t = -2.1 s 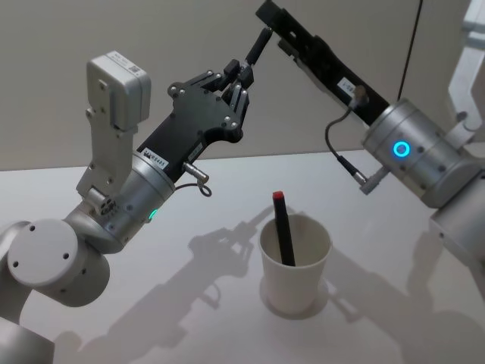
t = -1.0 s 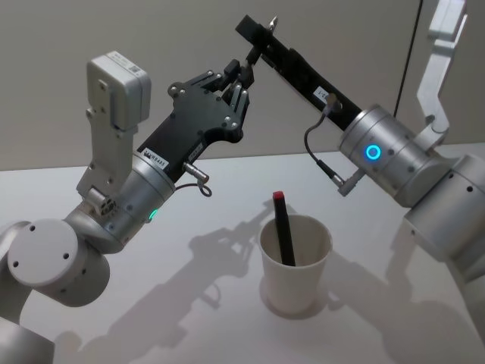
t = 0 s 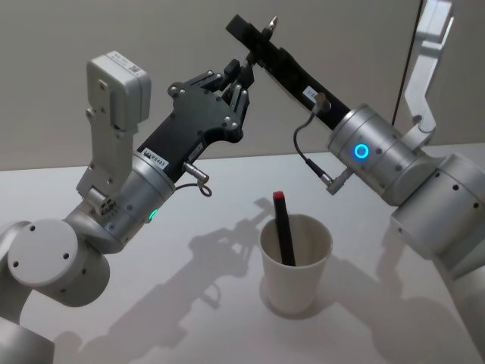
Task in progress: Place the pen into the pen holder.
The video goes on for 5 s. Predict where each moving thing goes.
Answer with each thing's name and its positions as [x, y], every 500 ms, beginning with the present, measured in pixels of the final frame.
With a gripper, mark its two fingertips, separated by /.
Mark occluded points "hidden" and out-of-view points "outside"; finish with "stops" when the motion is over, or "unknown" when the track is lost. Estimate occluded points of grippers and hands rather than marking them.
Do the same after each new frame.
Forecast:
black pen with silver clip: [249, 64] [249, 64] [249, 64] [249, 64] [249, 64] [249, 64] [249, 64] [262, 52] [297, 28] [378, 7] [409, 44]
robot's left gripper: [239, 70]/[247, 74] [239, 70]/[247, 74] [239, 70]/[247, 74] [239, 70]/[247, 74] [239, 70]/[248, 74] [239, 70]/[248, 75] [235, 65]/[254, 76] [225, 58]/[267, 82] [219, 56]/[273, 87] [212, 54]/[266, 86] [159, 42]/[215, 76]
robot's right gripper: [234, 21]/[258, 47] [231, 19]/[255, 46] [231, 24]/[256, 50] [232, 26]/[252, 47] [238, 32]/[247, 42] [243, 37]/[246, 40] [243, 37]/[246, 41] [246, 33]/[249, 37] outside outside outside

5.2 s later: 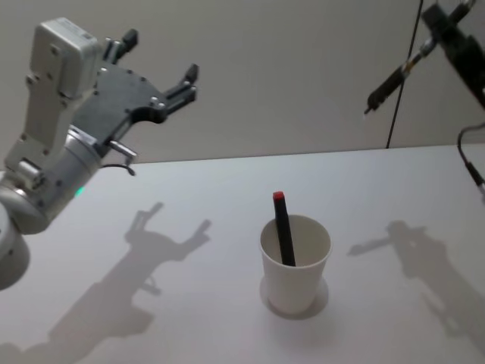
black pen with silver clip: [419, 57] [380, 114] [343, 155] [322, 154] [303, 148] [287, 172] [281, 186] [279, 218] [280, 240] [285, 243] [286, 243]
black marker with red end: [286, 243] [286, 243] [286, 243] [286, 243] [286, 243] [286, 243] [286, 243] [288, 243] [292, 243] [297, 243] [297, 243]
robot's left gripper: [137, 38]/[193, 72] [99, 30]/[158, 65] [89, 27]/[149, 63] [85, 26]/[145, 62] stops
robot's right gripper: [434, 8]/[437, 12] [375, 78]/[379, 79] [330, 118]/[336, 116] [305, 119]/[312, 114] [285, 115]/[292, 109] [268, 135]/[276, 129] [260, 153]/[267, 147] [246, 163]/[272, 142] [234, 176]/[284, 134] [250, 162]/[304, 122] [319, 129]/[379, 98]

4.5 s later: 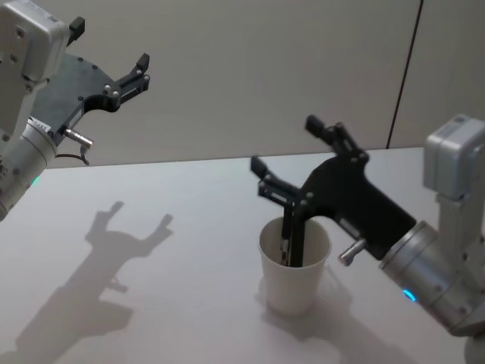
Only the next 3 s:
robot's left gripper: [84, 26]/[144, 62] [84, 26]/[144, 62] [84, 26]/[144, 62] [124, 64]/[179, 94] [193, 122]/[242, 147] [201, 128]/[250, 152] [201, 128]/[250, 153]
robot's right gripper: [253, 160]/[307, 120] [326, 127]/[386, 97] [412, 102]/[479, 84] outside outside [453, 125]/outside [386, 161]/[440, 146]

